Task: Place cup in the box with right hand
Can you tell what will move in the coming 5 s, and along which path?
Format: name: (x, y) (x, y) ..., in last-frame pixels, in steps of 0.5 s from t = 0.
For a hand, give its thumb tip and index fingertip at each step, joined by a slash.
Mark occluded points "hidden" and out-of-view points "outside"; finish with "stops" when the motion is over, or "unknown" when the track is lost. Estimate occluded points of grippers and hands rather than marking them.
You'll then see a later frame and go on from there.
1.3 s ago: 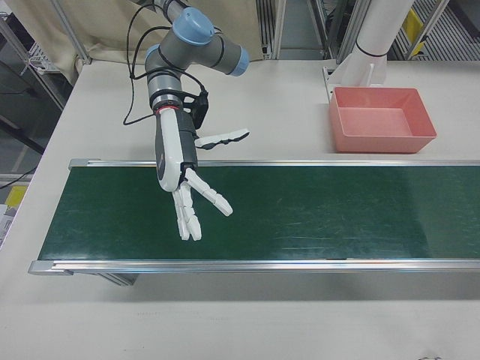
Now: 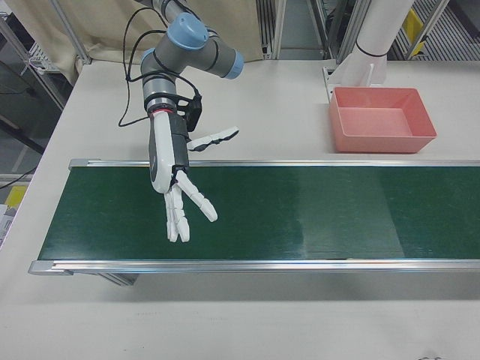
blue plastic cup: hidden hidden hidden hidden hidden (452, 201) (403, 200) (354, 200) (313, 196) (294, 182) (275, 167)
five-fingered robot hand: (238, 130)/(215, 220) (239, 135)/(215, 221) (240, 140)/(216, 222) (242, 147)/(223, 226) (246, 153)/(232, 231) (253, 159)/(243, 238) (260, 161)/(251, 238) (263, 160)/(257, 237) (264, 157)/(264, 231) (258, 148)/(274, 212) (252, 139)/(284, 193)

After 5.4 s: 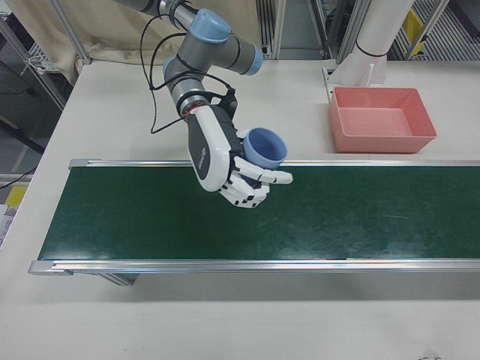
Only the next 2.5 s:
blue plastic cup: (261, 156) (317, 118) (373, 80) (394, 63) (386, 77) (366, 110)
five-fingered robot hand: (247, 133)/(292, 178) (305, 98)/(350, 133) (362, 64)/(409, 87) (389, 47)/(432, 70) (391, 51)/(428, 79) (383, 68)/(414, 98)

